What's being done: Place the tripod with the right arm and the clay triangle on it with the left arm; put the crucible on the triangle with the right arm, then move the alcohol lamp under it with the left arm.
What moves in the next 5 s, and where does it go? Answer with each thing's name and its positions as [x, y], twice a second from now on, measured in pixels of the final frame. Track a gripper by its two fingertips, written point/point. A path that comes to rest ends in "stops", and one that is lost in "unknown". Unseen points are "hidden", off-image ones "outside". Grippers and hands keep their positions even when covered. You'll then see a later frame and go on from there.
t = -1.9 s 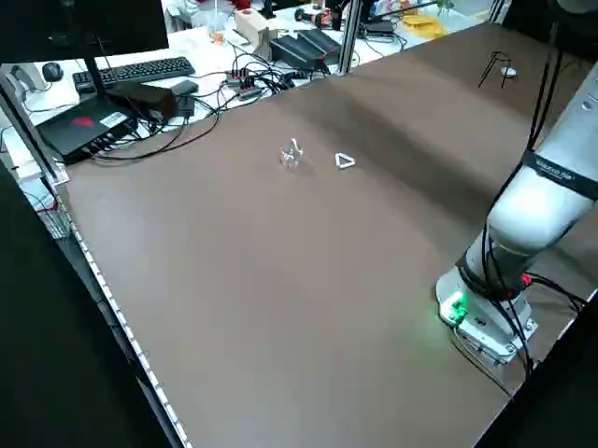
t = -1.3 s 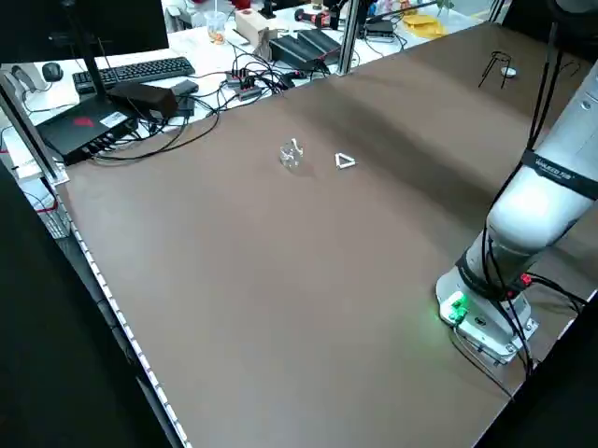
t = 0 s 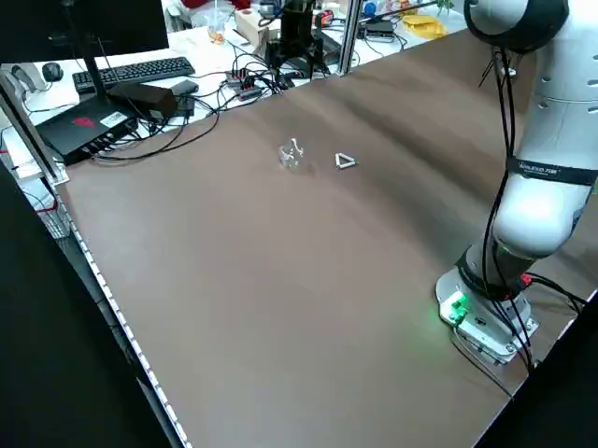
black wire tripod: [495, 68] [495, 68] [495, 68] [495, 68] [495, 68] [495, 68] [494, 67] [490, 63] [479, 58] [466, 60] [449, 75]
left gripper: [277, 81]/[311, 79] [292, 106]/[324, 105] [307, 130]/[338, 130] [318, 148]/[346, 148] [320, 152]/[346, 152] [321, 155]/[345, 155] [323, 159]/[345, 159] [324, 162]/[344, 161] [326, 163]/[342, 162] stops
right gripper: outside outside outside [507, 52]/[515, 56] [507, 54]/[513, 57] [507, 56]/[511, 58] [506, 55]/[509, 57] [502, 51]/[505, 53] [492, 46]/[496, 48] [480, 48]/[484, 50] [464, 63]/[467, 64]

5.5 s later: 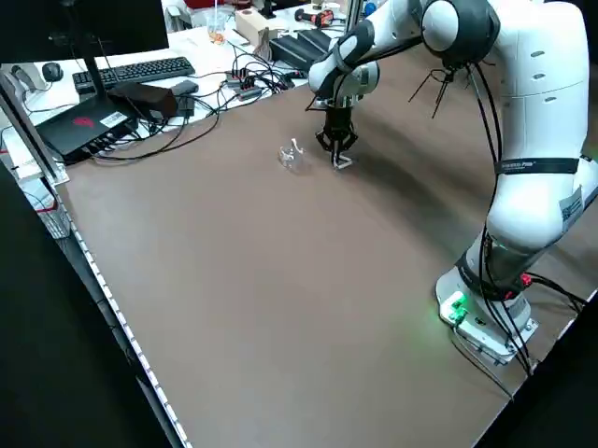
black wire tripod: [431, 91] [422, 100] [414, 109] [414, 113] stops
white clay triangle: [342, 162] [342, 162] [342, 162] [342, 157] [341, 150] [362, 122] [383, 93] [405, 84] [427, 74] [433, 76] [435, 83]
left gripper: [333, 164]/[336, 164] [333, 165]/[337, 165] [334, 166]/[337, 166] [334, 157]/[338, 157] [335, 147]/[339, 147] [359, 119]/[363, 118] [383, 90]/[388, 89] [405, 80]/[409, 79] [427, 70]/[431, 69] [434, 72]/[438, 71] [436, 80]/[440, 79]
right gripper: [446, 78]/[449, 79] [438, 89]/[442, 90] [430, 99]/[434, 100] [428, 103]/[433, 103] [426, 105]/[435, 105] outside outside outside outside outside outside

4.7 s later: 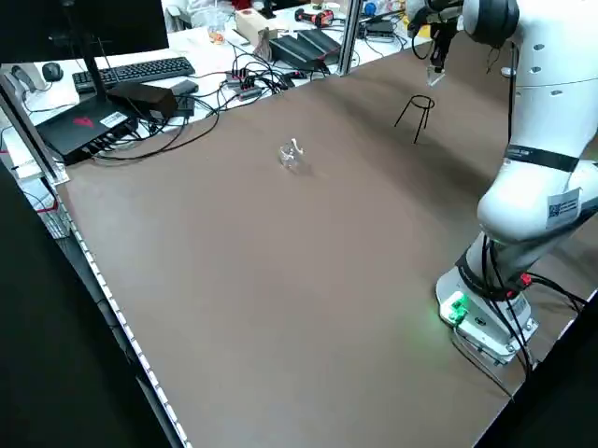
white clay triangle: [435, 77] [435, 87] [432, 89] [429, 91] [426, 95] [424, 98] stops
left gripper: [436, 73]/[440, 72] [436, 83]/[440, 82] [433, 86]/[437, 85] [429, 89]/[433, 87] [426, 94]/[430, 92] [423, 99]/[428, 96] [420, 102]/[427, 97] [402, 100]/[413, 92] [365, 93]/[381, 82] [328, 96]/[351, 86] [291, 106]/[320, 100]

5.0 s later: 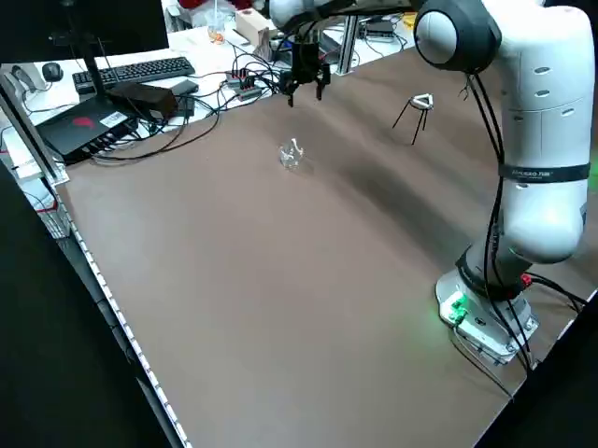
glass alcohol lamp: [292, 156] [292, 156] [292, 156] [292, 156] hidden hidden hidden hidden hidden hidden [390, 135]
left gripper: [291, 106]/[320, 100] [264, 113]/[297, 108] [268, 131]/[286, 121] [279, 153]/[277, 134] [288, 161]/[279, 140] [295, 162]/[284, 142] [303, 163]/[290, 144] [312, 159]/[299, 143] [335, 154]/[323, 139] [365, 148]/[353, 134] [395, 142]/[383, 129]
right gripper: outside outside outside [510, 67]/[516, 69] [507, 63]/[513, 65] [503, 57]/[508, 58] [499, 51]/[503, 52] [488, 46]/[492, 47] [474, 51]/[478, 52] [460, 61]/[464, 62] [446, 71]/[449, 72]

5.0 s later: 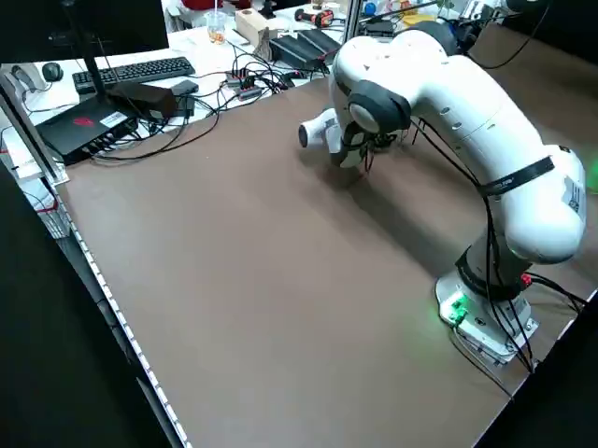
glass alcohol lamp: [390, 135] [397, 130] [402, 128] [405, 127] [406, 126] [402, 127] [401, 127] [400, 127] [404, 126] [407, 125] [411, 125]
left gripper: [395, 142]/[383, 129] [403, 138]/[391, 125] [407, 136]/[395, 124] [409, 136]/[397, 123] [410, 136]/[398, 123] [405, 137]/[393, 122] [400, 138]/[388, 123] [396, 139]/[384, 124] [401, 137]/[389, 123] [405, 135]/[393, 122] [408, 134]/[397, 122]
right gripper: [446, 71]/[449, 72] [438, 80]/[442, 81] [433, 85]/[437, 86] [430, 89]/[434, 90] [428, 91]/[432, 92] [430, 85]/[438, 88] [446, 61]/[455, 64] [458, 42]/[468, 45] outside outside outside

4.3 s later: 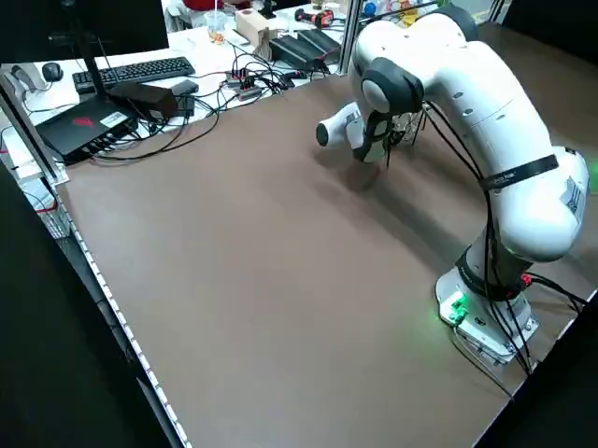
left gripper: [405, 135]/[392, 122] [407, 135]/[396, 122] [409, 134]/[399, 122] [404, 127]/[394, 114] [382, 108]/[372, 91] [360, 91]/[356, 73] [339, 79]/[355, 68] [318, 67]/[353, 63] [325, 56]/[358, 53] [333, 45]/[363, 42] [340, 36]/[367, 34]

